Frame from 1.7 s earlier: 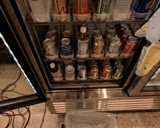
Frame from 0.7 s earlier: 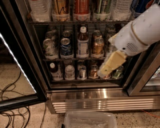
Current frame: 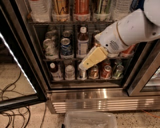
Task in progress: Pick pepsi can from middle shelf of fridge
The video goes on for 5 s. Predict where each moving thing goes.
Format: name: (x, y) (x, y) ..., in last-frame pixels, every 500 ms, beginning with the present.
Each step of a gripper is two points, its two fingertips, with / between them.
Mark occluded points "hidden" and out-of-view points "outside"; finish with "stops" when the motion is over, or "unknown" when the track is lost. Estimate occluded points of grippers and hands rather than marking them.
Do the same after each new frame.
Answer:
robot gripper: (80, 67)/(95, 37) (76, 65)/(93, 36) (66, 68)/(85, 41) (53, 72)/(75, 49) (46, 70)/(73, 47) (47, 71)/(74, 49) (56, 71)/(84, 50) (64, 70)/(93, 51) (63, 69)/(94, 52) (51, 76)/(79, 58) (48, 75)/(75, 56)

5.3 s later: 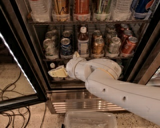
robot gripper: (48, 73)/(76, 52) (56, 67)/(85, 47) (53, 72)/(81, 51) (44, 78)/(70, 55) (35, 84)/(60, 58) (37, 81)/(63, 60) (37, 81)/(63, 67) (37, 77)/(65, 66) (39, 69)/(70, 58) (45, 64)/(73, 55) (50, 59)/(77, 52)

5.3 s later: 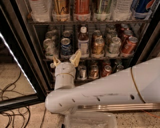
robot gripper: (54, 56)/(80, 49) (57, 53)/(77, 49) (56, 52)/(74, 49) (55, 52)/(73, 48) (56, 49)/(74, 46) (58, 47)/(75, 44) (58, 46)/(76, 43) (59, 45)/(74, 43) (59, 45)/(74, 43) (59, 45)/(73, 43) (58, 44)/(72, 41)

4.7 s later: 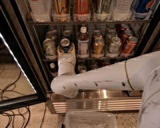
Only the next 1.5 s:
blue Pepsi can: (66, 48) (64, 44) (62, 40) (62, 40)
robot gripper: (59, 46)/(73, 43) (56, 42)/(71, 40) (53, 38)/(70, 36) (51, 40)/(70, 36)

